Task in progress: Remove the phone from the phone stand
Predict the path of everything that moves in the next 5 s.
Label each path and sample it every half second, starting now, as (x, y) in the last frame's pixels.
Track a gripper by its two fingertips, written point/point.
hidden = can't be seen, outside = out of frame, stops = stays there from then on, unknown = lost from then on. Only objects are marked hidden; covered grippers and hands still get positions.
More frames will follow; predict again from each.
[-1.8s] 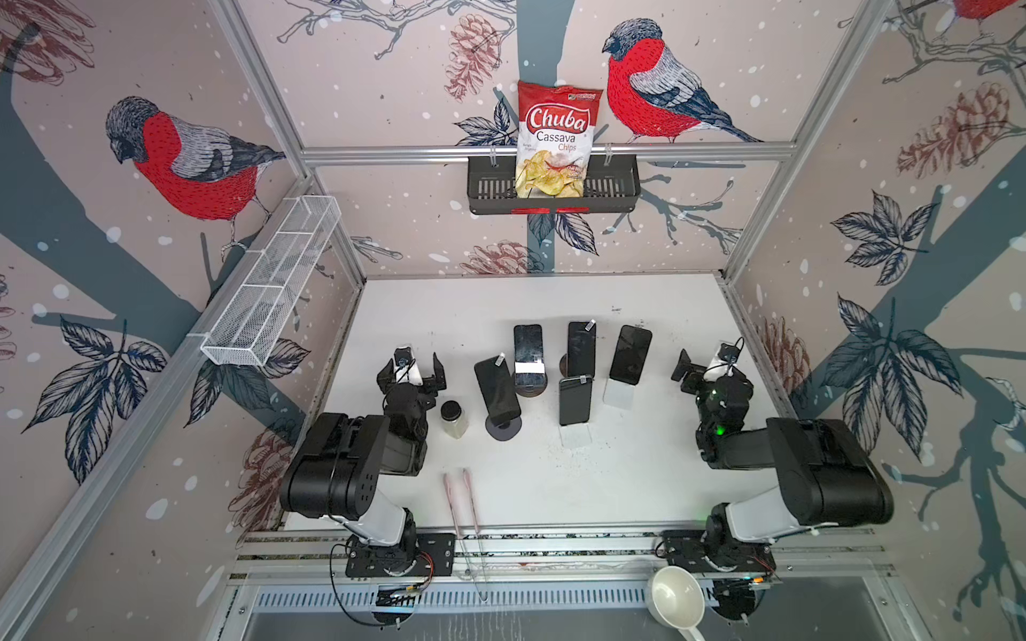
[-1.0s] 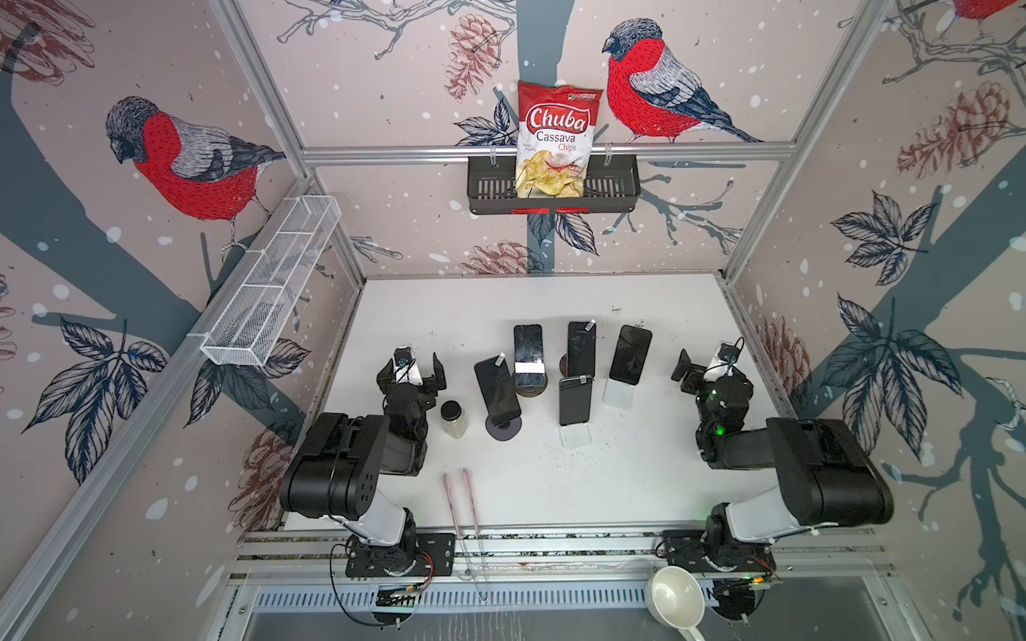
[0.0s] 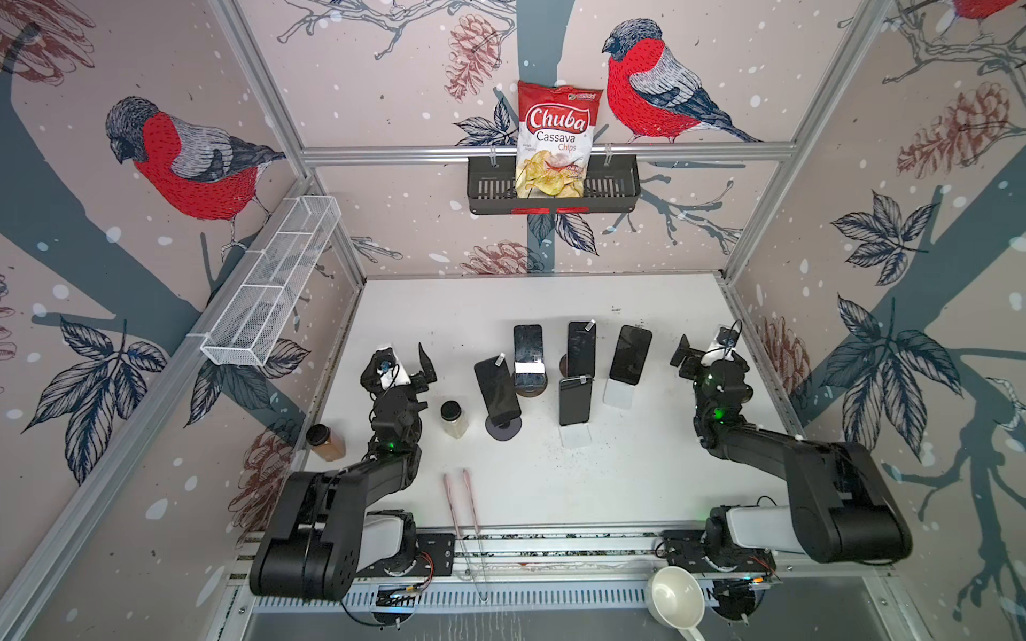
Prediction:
robot's left gripper: (376, 355)/(419, 345) (386, 330)/(428, 318) (438, 335)/(477, 329) (471, 327)/(505, 325) (498, 326)/(528, 330) (509, 330)/(537, 335) stops
robot's right gripper: (684, 337)/(725, 347) (702, 325)/(741, 346) (667, 339)/(706, 356) (640, 328)/(680, 341) (630, 338)/(670, 350) (616, 355)/(656, 365) (613, 357)/(653, 368) (611, 354)/(647, 364) stops

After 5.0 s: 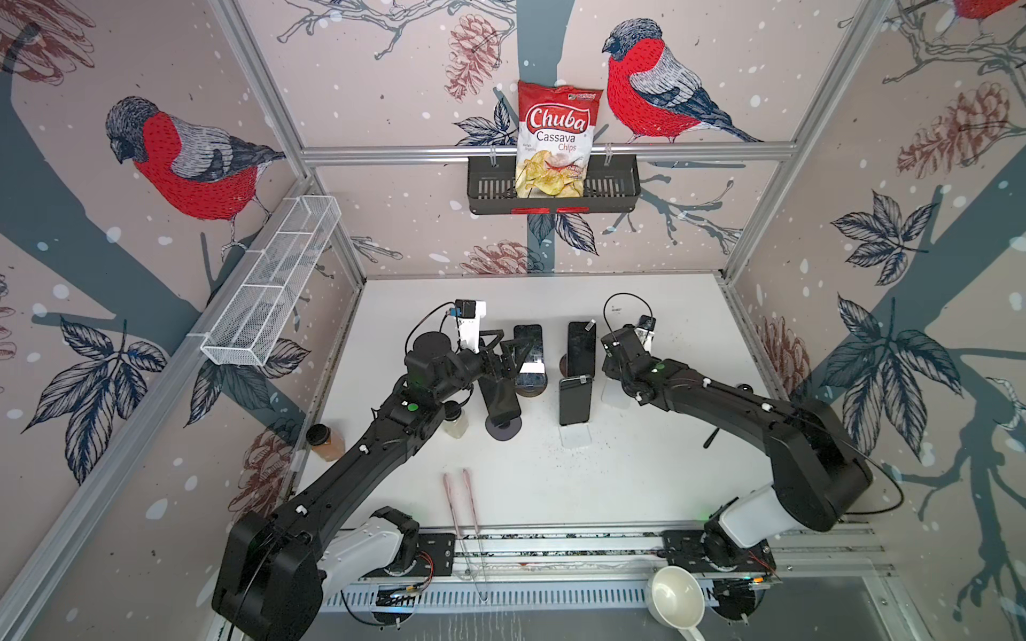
black smartphone: (630, 354) (625, 348) (654, 358) (677, 366) (675, 360) (668, 358) (663, 351) (659, 345) (655, 338) stops
robot's right gripper: (614, 353)/(642, 362) (618, 344)/(648, 351) (653, 347)/(685, 356) (669, 358)/(699, 369) (663, 352)/(691, 362) (656, 350)/(683, 358) (647, 346)/(672, 353) (645, 346)/(670, 352) (641, 340)/(666, 342) (635, 336)/(664, 337) (642, 336)/(675, 340)

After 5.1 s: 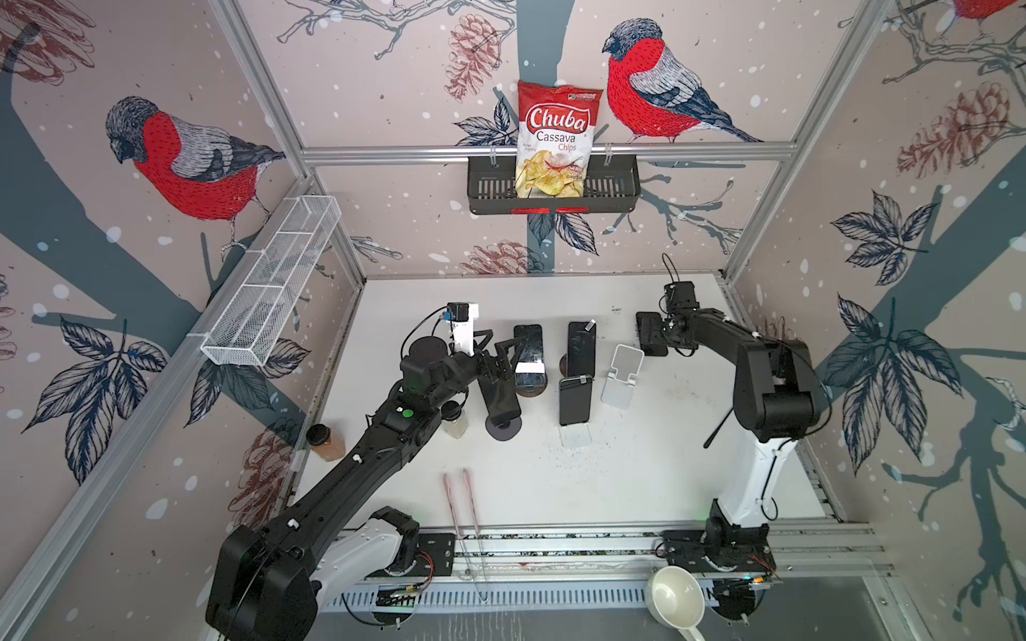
robot's left gripper: (494, 332)/(526, 340) (496, 332)/(527, 340) (515, 342)/(545, 355) (534, 365)/(564, 386) (526, 361)/(558, 382) stops
robot's right gripper: (645, 335)/(679, 339) (666, 335)/(703, 347) (651, 336)/(691, 347) (615, 357)/(654, 364) (611, 353)/(649, 365) (609, 353)/(644, 366) (612, 355)/(639, 365) (616, 353)/(643, 361) (610, 350)/(644, 359) (613, 350)/(636, 359) (619, 343)/(643, 349)

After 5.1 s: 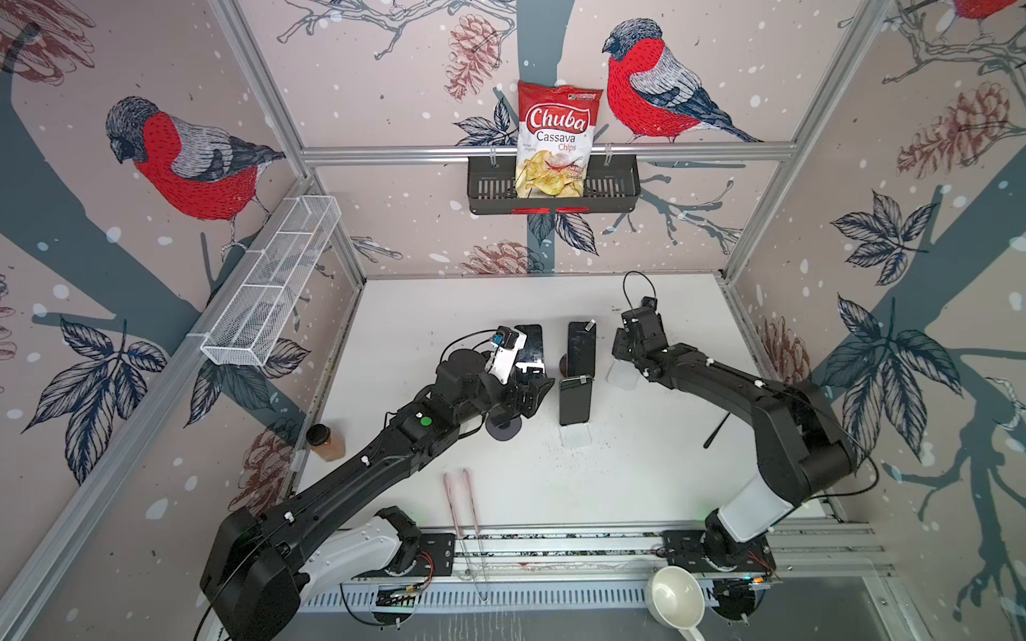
white phone stand: (625, 359) (621, 329) stops
robot's left gripper: (520, 359)/(554, 381) (517, 357)/(552, 378) (517, 354)/(553, 372) (519, 352)/(555, 370) (519, 352)/(554, 370) (509, 356)/(546, 370) (509, 363)/(545, 376) (520, 390)/(554, 407) (515, 393)/(550, 410) stops
robot's right gripper: (619, 338)/(643, 342) (608, 310)/(629, 307) (601, 309)/(621, 304) (601, 308)/(622, 303) (600, 304)/(631, 298) (609, 296)/(644, 296) (611, 317)/(650, 320) (614, 349)/(655, 352) (597, 390)/(637, 383) (571, 410)/(610, 398) (557, 408)/(596, 399)

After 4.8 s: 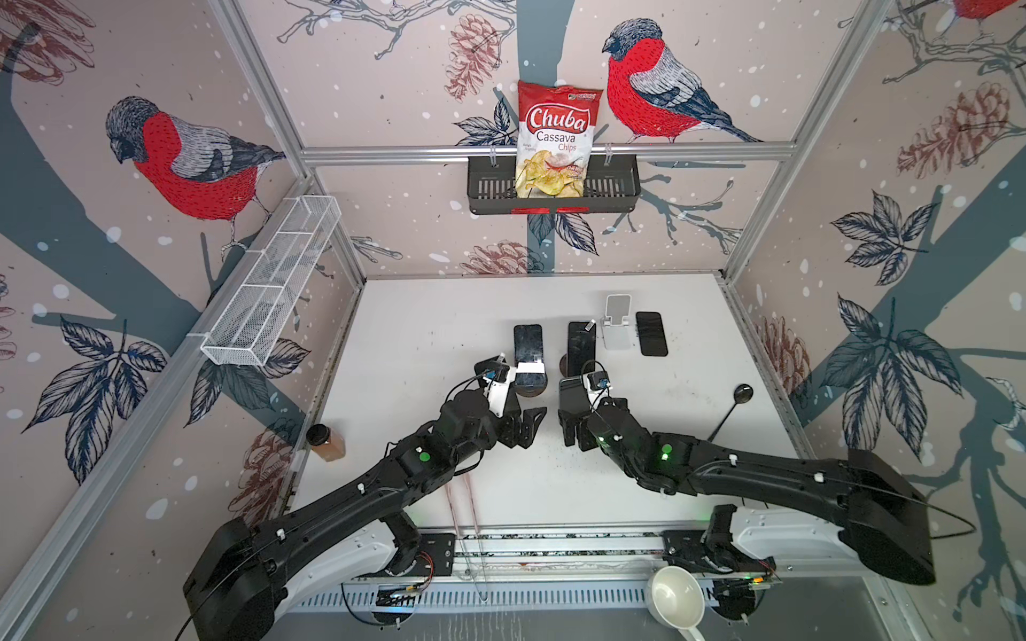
black smartphone: (575, 401) (575, 401) (575, 401) (576, 399) (579, 396) (604, 380) (628, 368) (654, 357) (669, 359) (672, 368) (661, 384)
robot's left gripper: (511, 393)/(545, 410) (509, 392)/(544, 408) (509, 390)/(544, 408) (510, 389)/(545, 406) (510, 389)/(545, 406) (514, 392)/(549, 410) (517, 391)/(551, 409) (522, 391)/(555, 410) (525, 388)/(558, 409) stops
robot's right gripper: (559, 412)/(598, 401) (554, 400)/(594, 394) (557, 398)/(594, 393) (558, 398)/(587, 394) (559, 391)/(589, 386) (587, 371)/(618, 369) (603, 364)/(634, 364) (644, 352)/(674, 356) (667, 348)/(697, 355) (662, 355)/(692, 362) (647, 375)/(676, 380)

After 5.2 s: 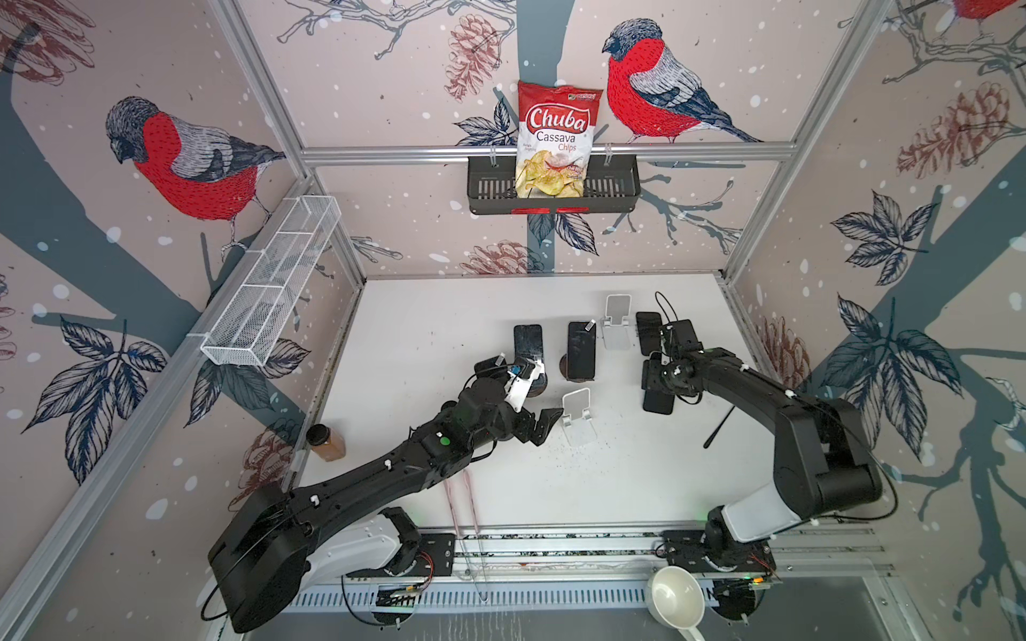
robot's right gripper: (644, 380)/(673, 385) (641, 386)/(669, 390) (642, 387)/(670, 391) (642, 387)/(670, 391) (639, 386)/(668, 390) (637, 385)/(668, 388) (646, 381)/(677, 383) (639, 375)/(672, 376) (627, 372)/(660, 372) (580, 395)/(615, 383) (556, 405)/(592, 389)

